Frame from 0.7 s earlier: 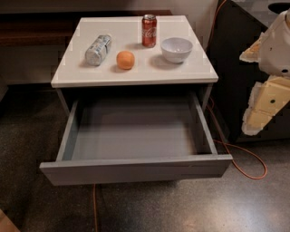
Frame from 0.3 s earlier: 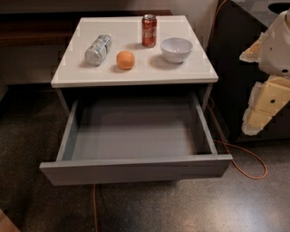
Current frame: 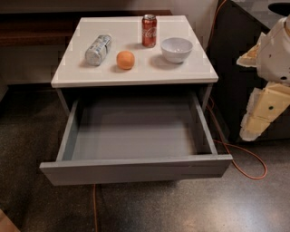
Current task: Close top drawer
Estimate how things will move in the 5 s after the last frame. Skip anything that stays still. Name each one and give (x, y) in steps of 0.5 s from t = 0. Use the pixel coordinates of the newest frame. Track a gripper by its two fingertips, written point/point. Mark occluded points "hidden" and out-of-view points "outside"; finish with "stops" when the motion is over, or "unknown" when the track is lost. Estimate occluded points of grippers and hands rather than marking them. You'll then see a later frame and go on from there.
gray drawer: (135, 135) (135, 135) (135, 135) (135, 135) (135, 135) (135, 135) (135, 135) (135, 135) (135, 135) (135, 133) (135, 128)
robot gripper: (237, 63)/(245, 138) (223, 78)/(234, 155) (208, 93)/(220, 168) (191, 108)/(205, 178) (175, 123)/(189, 189) (167, 145)/(175, 183) (158, 166)/(160, 177) (155, 175)/(156, 178) (153, 180)/(154, 183) (152, 176)/(152, 179) (152, 169)/(152, 172)

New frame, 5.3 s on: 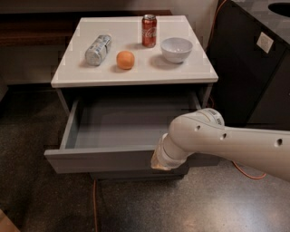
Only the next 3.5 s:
gray drawer: (135, 125) (135, 121) (135, 116) (135, 111) (135, 105) (135, 99) (135, 94) (135, 91)
robot gripper: (152, 164)/(153, 167) (152, 158)/(153, 161) (153, 152)/(153, 155) (152, 144)/(152, 147) (151, 136)/(152, 139) (151, 128)/(151, 131) (150, 121)/(150, 124) (150, 117)/(150, 120)

